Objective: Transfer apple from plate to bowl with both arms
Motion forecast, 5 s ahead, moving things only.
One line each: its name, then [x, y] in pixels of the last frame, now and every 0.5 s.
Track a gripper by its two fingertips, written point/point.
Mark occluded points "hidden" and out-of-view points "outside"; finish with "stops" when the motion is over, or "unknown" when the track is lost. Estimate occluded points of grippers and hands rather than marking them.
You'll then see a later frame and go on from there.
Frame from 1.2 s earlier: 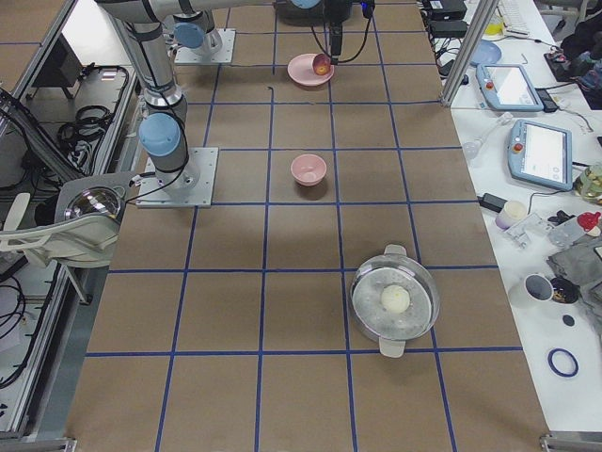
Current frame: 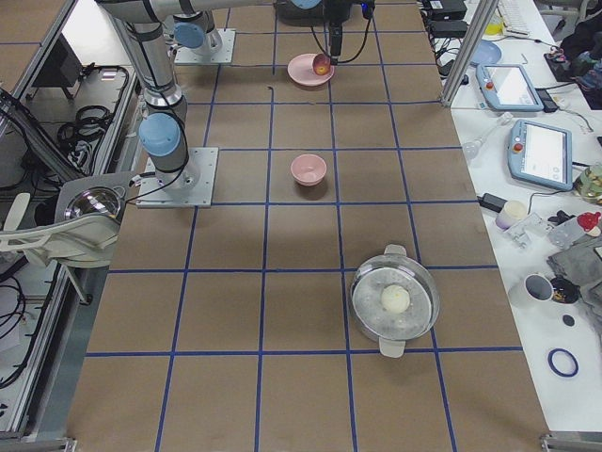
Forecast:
pink bowl: [309, 169] [309, 169] [309, 169] [309, 169] [309, 169] [309, 169] [309, 169] [311, 163] [318, 144] [317, 129] [312, 116]
left gripper: [335, 65]/[335, 59] [335, 66]/[335, 60] [335, 66]/[335, 61] [335, 67]/[335, 61] [334, 106]/[335, 100] [328, 153]/[328, 146] [317, 184]/[317, 177] [312, 182]/[312, 175] [319, 160]/[319, 155] [318, 144]/[318, 140] [313, 131]/[313, 126]

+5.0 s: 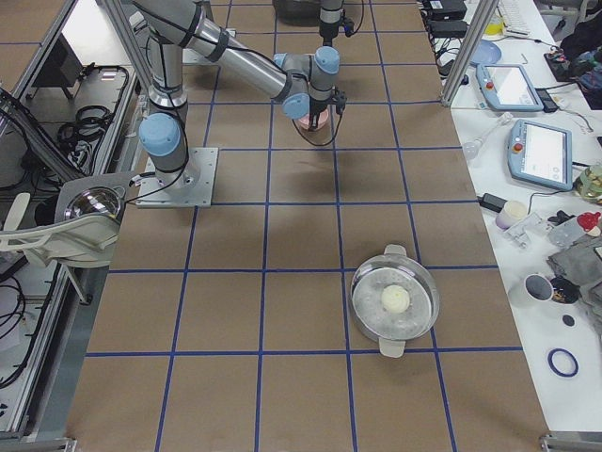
red apple: hidden hidden [320, 85] [318, 91] [313, 104] [310, 113] stops
left gripper: [313, 131]/[313, 126] [318, 105]/[318, 100] [323, 80]/[323, 74] [325, 67]/[325, 61] stops
right gripper: [326, 60]/[326, 53] [325, 72]/[324, 64] [323, 84]/[322, 76] [319, 96]/[319, 88] [315, 108]/[314, 100] [313, 115]/[313, 107] [320, 107]/[320, 99] [326, 100]/[326, 92] outside outside outside

